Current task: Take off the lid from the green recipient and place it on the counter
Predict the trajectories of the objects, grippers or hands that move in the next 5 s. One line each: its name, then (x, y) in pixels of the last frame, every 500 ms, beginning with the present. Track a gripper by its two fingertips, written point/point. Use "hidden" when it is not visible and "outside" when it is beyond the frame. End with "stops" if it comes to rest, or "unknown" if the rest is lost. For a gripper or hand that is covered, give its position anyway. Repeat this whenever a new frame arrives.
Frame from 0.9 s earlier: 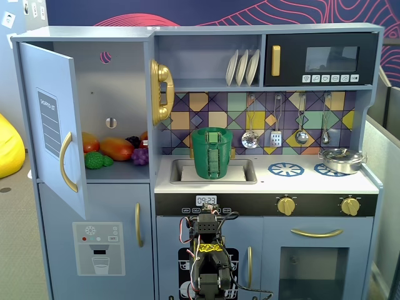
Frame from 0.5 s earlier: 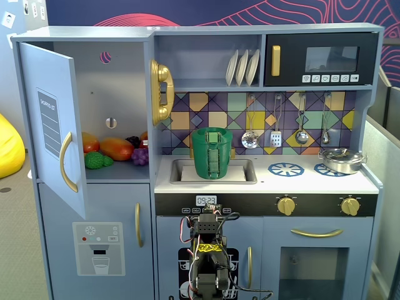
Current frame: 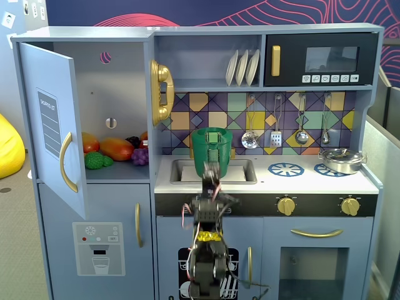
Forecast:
green lid: (212, 134) (212, 134) (212, 134) (212, 134) (217, 132) (243, 125) (263, 128) (272, 148) (282, 168) (284, 172) (284, 172)
black robot gripper: (214, 194)/(209, 194) (217, 159)/(205, 159) (219, 143)/(205, 143) (219, 136)/(206, 136) (223, 134)/(214, 133) (246, 126)/(238, 126) (264, 130)/(255, 129) (273, 149)/(263, 149) (282, 169)/(271, 169) (268, 155)/(257, 155) (239, 202)/(229, 200)

